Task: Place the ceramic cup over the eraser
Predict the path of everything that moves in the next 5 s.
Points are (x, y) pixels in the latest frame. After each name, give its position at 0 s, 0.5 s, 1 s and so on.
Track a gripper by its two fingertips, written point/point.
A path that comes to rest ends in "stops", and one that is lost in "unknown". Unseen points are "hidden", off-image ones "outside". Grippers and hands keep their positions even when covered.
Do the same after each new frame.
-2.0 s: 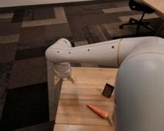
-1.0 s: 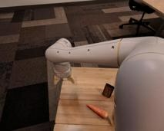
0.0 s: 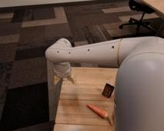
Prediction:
robot's right gripper: (57, 87)/(72, 85) (57, 87)/(72, 85) (57, 87)/(72, 85) (57, 87)/(72, 85) (57, 87)/(72, 85) (64, 82)/(80, 82) (78, 79)/(94, 81) (78, 79)/(95, 81) (91, 76)/(107, 80) (108, 74)/(125, 80) (108, 74)/(125, 81)

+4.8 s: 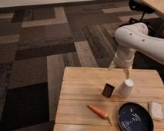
white cup: (126, 88) (126, 88) (126, 88) (126, 88) (126, 88) (126, 88) (126, 88) (126, 84) (124, 78) (117, 75) (111, 76)
robot's right gripper: (108, 74)/(125, 81) (108, 74)/(125, 81) (114, 74)/(129, 82) (120, 78)/(135, 87) (120, 80)/(135, 90) (118, 81)/(133, 91) (124, 85)/(132, 90) (128, 83)/(129, 84) (125, 76)/(127, 76) (120, 71)/(122, 72) (113, 73)/(114, 74)

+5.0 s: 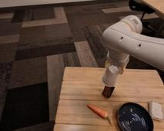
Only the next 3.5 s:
white cup: (111, 76) (111, 81) (112, 85) (111, 88) (108, 90) (107, 92) stops
robot's right gripper: (113, 73)/(114, 74) (114, 78)/(115, 79) (115, 81)/(116, 82) (114, 85)/(115, 85) (111, 87)/(112, 87) (109, 89)/(110, 89) stops

